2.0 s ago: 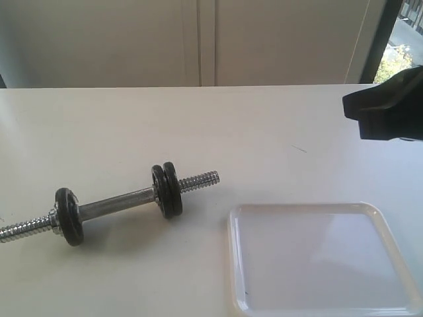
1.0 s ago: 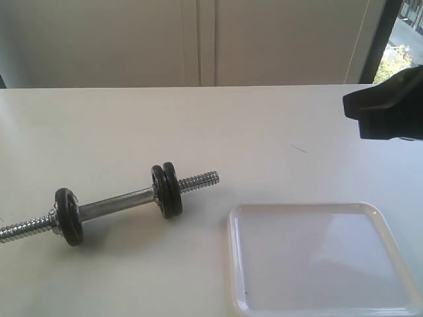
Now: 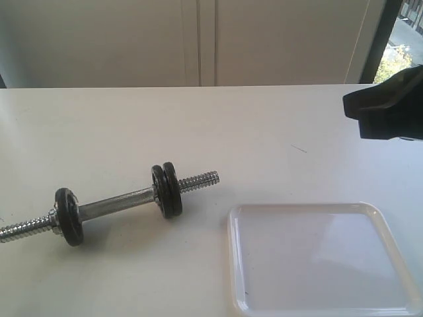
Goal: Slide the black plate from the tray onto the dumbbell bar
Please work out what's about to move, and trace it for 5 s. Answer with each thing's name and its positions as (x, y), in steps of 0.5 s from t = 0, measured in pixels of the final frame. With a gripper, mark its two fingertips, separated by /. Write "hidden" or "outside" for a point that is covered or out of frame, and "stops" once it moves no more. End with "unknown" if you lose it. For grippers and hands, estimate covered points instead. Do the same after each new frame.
robot's right gripper: (346, 105)/(346, 105) (353, 99)/(353, 99) outside outside outside outside (421, 251)/(421, 251) outside outside outside outside

